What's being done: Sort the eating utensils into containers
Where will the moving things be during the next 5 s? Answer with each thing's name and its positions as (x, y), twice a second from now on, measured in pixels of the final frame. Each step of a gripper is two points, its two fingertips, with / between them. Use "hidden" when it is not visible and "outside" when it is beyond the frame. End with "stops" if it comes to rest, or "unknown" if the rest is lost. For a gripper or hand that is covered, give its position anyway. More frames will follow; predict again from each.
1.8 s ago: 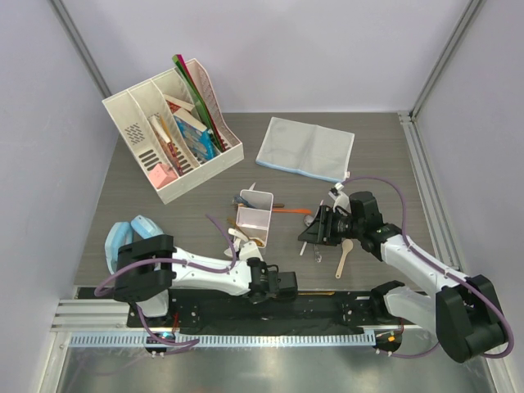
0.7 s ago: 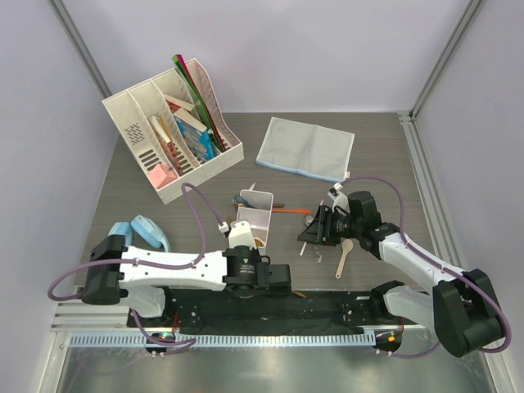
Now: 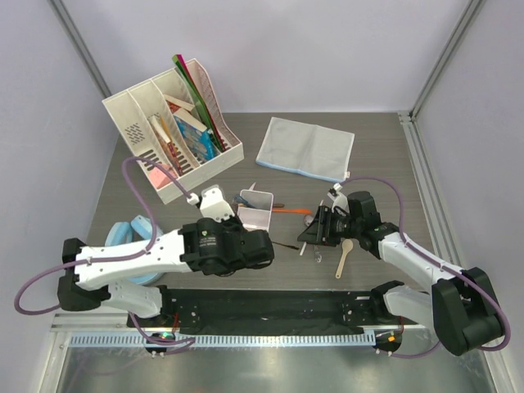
gold fork: (273, 242) (242, 223) (232, 223) hidden hidden hidden hidden hidden hidden hidden hidden
silver spoon: (313, 237) (313, 237) (313, 237) (313, 237) (313, 237) (313, 237) (313, 237) (313, 236) (314, 233) (317, 231) (295, 237)
robot's left gripper: (240, 228)/(240, 228) (202, 207)/(202, 207) (201, 218)/(201, 218) (204, 226)/(205, 225) (203, 225)/(211, 224) (199, 221)/(209, 219) (210, 221)/(220, 220) (200, 229)/(211, 228) (207, 230)/(217, 229) (208, 229)/(219, 228) (186, 226)/(199, 223)
robot's right gripper: (298, 239)/(306, 241) (298, 239)/(306, 241) (298, 240)/(306, 242) (298, 240)/(306, 242) (298, 240)/(306, 242) (300, 236)/(309, 239) (313, 218)/(323, 221) (307, 232)/(318, 234) (308, 221)/(308, 221) (318, 217)/(318, 217) (286, 222)/(286, 222)

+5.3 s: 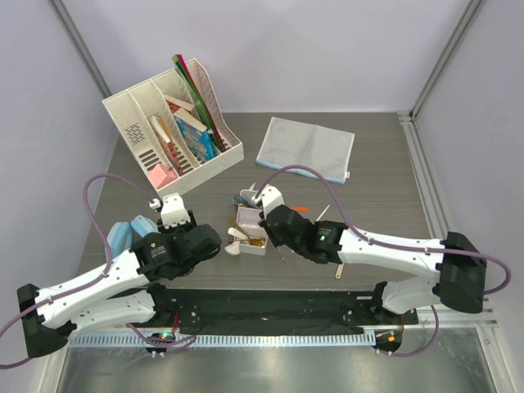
silver spoon: (273, 240) (250, 232) hidden hidden (245, 232) stops
light wooden spoon: (344, 258) (344, 258) (344, 258) (344, 258) (344, 258) (344, 258) (344, 258) (344, 258) (340, 255) (335, 252) (329, 249)
robot's left gripper: (180, 231)/(192, 228) (180, 233)/(192, 230) (181, 233)/(193, 230) (184, 233)/(196, 230) (185, 232)/(197, 229) (188, 230)/(200, 227) (187, 231)/(199, 228) (188, 231)/(201, 228) stops
robot's right gripper: (268, 225)/(268, 225) (243, 210)/(243, 210) (241, 216)/(241, 216) (242, 226)/(253, 214) (280, 200)/(297, 194) (323, 218)/(339, 220) (335, 244)/(349, 249) (339, 252)/(353, 258) (340, 249)/(345, 251) (330, 244)/(333, 245) (332, 240)/(332, 240)

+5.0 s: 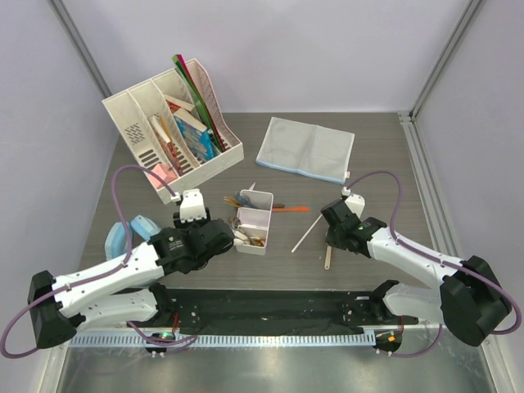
light wooden spoon: (329, 249) (329, 249) (321, 241) (313, 233) (313, 233) (312, 235) (307, 236) stops
robot's right gripper: (332, 240)/(332, 240) (324, 239)/(339, 242) (324, 235)/(325, 236) (320, 238)/(325, 239) (318, 239)/(326, 241) (312, 232)/(320, 234) (312, 231)/(312, 231) (316, 241)/(324, 243) (307, 238)/(318, 239) (300, 234)/(312, 233) (298, 229)/(307, 228)

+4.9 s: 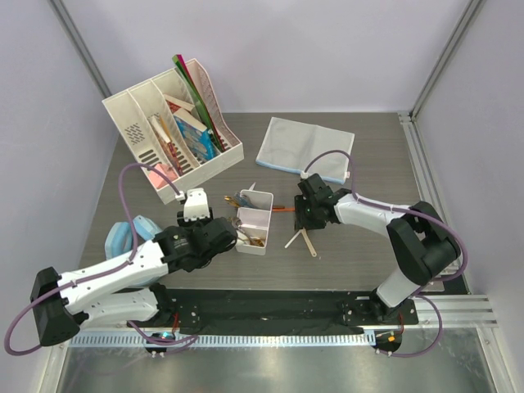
light wooden spoon: (306, 237) (295, 231) (305, 239) (288, 248) (269, 238) (256, 230) (251, 232) stops
robot's right gripper: (296, 229)/(307, 228) (295, 224)/(295, 224) (307, 234)/(307, 234) (287, 237)/(287, 237) (265, 224)/(265, 224) (248, 220)/(248, 220) (249, 227)/(249, 227) (255, 230)/(264, 220) (294, 201)/(309, 196) (310, 216)/(325, 216) (313, 219)/(325, 221)

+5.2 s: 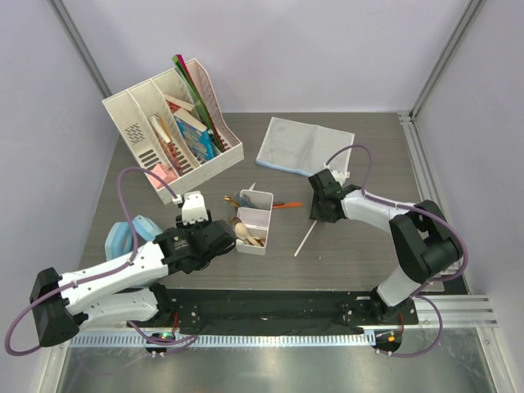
gold fork: (241, 204) (241, 204) (241, 204) (241, 204) (241, 204) (241, 204) (240, 203) (239, 203) (239, 203) (240, 204) (234, 221)
silver spoon: (245, 232) (245, 232) (245, 232) (245, 232) (245, 232) (245, 232) (245, 232) (245, 232) (245, 232) (247, 232) (257, 247)
light wooden spoon: (248, 234) (248, 234) (248, 234) (248, 234) (248, 234) (248, 234) (247, 236) (246, 238) (246, 238) (246, 239) (261, 247)
white chopstick: (310, 230) (309, 234) (313, 237) (284, 212) (262, 196) (248, 196) (243, 208) (239, 218) (239, 218) (240, 219) (236, 240)
white ceramic soup spoon: (241, 242) (241, 242) (241, 242) (241, 242) (241, 242) (241, 242) (241, 242) (241, 242) (241, 242) (242, 243) (262, 267)
shiny gold spoon: (248, 237) (248, 237) (248, 237) (248, 237) (248, 237) (248, 237) (248, 237) (248, 237) (248, 237) (249, 238) (253, 262)
silver table knife: (246, 195) (246, 195) (246, 195) (246, 195) (246, 195) (246, 195) (246, 195) (246, 195) (246, 195) (244, 196) (223, 210)
blue fork: (246, 202) (246, 202) (246, 202) (246, 202) (246, 202) (246, 202) (246, 202) (246, 202) (246, 202) (246, 203) (238, 220)
robot's right gripper: (315, 218)/(322, 220) (311, 220)/(311, 220) (317, 222)/(317, 222) (282, 194)/(282, 194) (250, 182)/(250, 182) (245, 186)/(245, 186) (253, 202)/(262, 195) (262, 200)/(279, 192) (266, 217)/(280, 210) (263, 222)/(273, 218) (267, 219)/(267, 219)

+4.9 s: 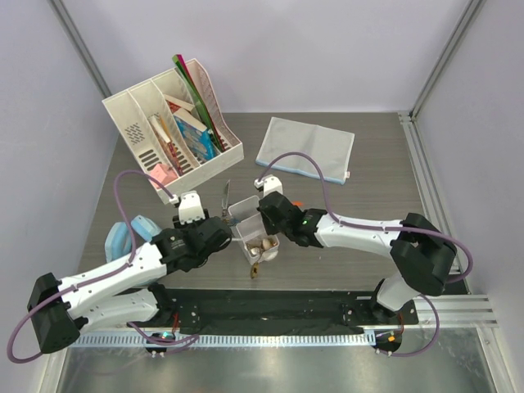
silver spoon: (258, 247) (262, 247) (271, 247) (283, 239) (294, 231) stops
light wooden spoon: (265, 245) (265, 250) (273, 254) (284, 246) (293, 238) stops
white chopstick: (237, 239) (247, 242) (265, 243) (277, 233) (288, 224) stops
white divided utensil caddy: (254, 229) (261, 230) (272, 232) (286, 225) (299, 219) (301, 219) stops
white ceramic soup spoon: (267, 255) (247, 271) (226, 270) stops
shiny gold spoon: (259, 260) (255, 263) (263, 264) (272, 254) (280, 244) stops
blue fork: (238, 220) (245, 221) (256, 222) (272, 213) (288, 204) (289, 204) stops
robot's left gripper: (191, 232)/(204, 229) (189, 233)/(202, 230) (190, 235)/(203, 232) (191, 235)/(204, 232) (200, 232)/(214, 230) (203, 220)/(215, 218) (204, 218)/(217, 216) (203, 217)/(216, 215) (204, 218)/(217, 216) (214, 182)/(228, 180) (217, 183)/(231, 182)
robot's right gripper: (266, 219)/(266, 219) (278, 222)/(278, 221) (287, 222)/(287, 222) (303, 215)/(303, 215) (316, 214)/(316, 214) (317, 214)/(319, 214) (314, 216)/(327, 215) (322, 207)/(339, 207) (331, 192)/(348, 194) (316, 153)/(333, 156) (328, 114)/(343, 119)

